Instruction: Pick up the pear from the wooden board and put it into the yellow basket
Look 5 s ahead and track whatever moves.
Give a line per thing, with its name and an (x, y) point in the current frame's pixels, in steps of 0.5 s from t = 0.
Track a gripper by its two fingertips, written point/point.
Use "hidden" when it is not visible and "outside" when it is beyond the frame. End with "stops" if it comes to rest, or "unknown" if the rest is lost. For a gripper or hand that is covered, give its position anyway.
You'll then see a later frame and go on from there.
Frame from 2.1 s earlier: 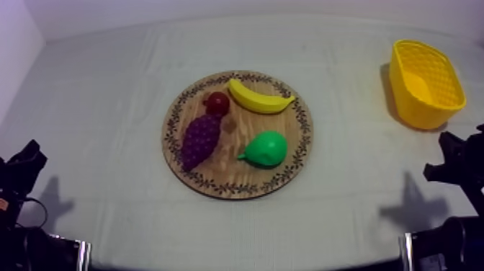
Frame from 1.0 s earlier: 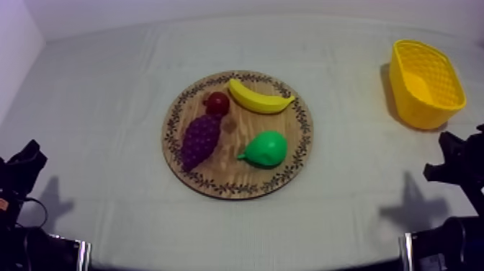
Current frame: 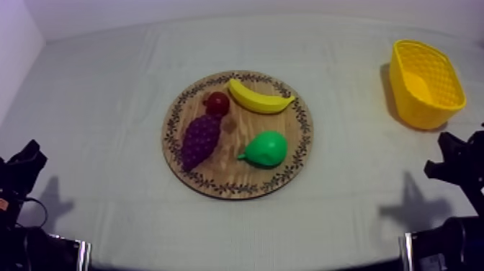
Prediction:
robot's right gripper: (443, 140)/(443, 140) (456, 123)/(456, 123) (451, 47)/(451, 47) (361, 56)/(365, 53) (318, 136)/(332, 97) (309, 139)/(332, 94) (294, 166)/(313, 118) (277, 157)/(298, 113) (271, 157)/(289, 115) (267, 164)/(281, 123) (270, 163)/(280, 131)

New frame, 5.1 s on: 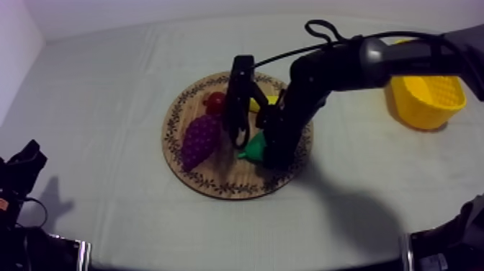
green plastic pear: (265, 148) (276, 112) hidden hidden hidden (441, 76) (433, 77) (420, 80) (421, 87) stops
robot's right gripper: (270, 162)/(279, 132) (273, 147)/(285, 117) (342, 20)/(370, 6) (437, 31)/(464, 37) (424, 62)/(451, 66) (419, 77)/(446, 82) (418, 81)/(446, 86) (416, 81)/(449, 88) (430, 73)/(438, 74) (446, 85)/(446, 85) (456, 117)/(457, 117)

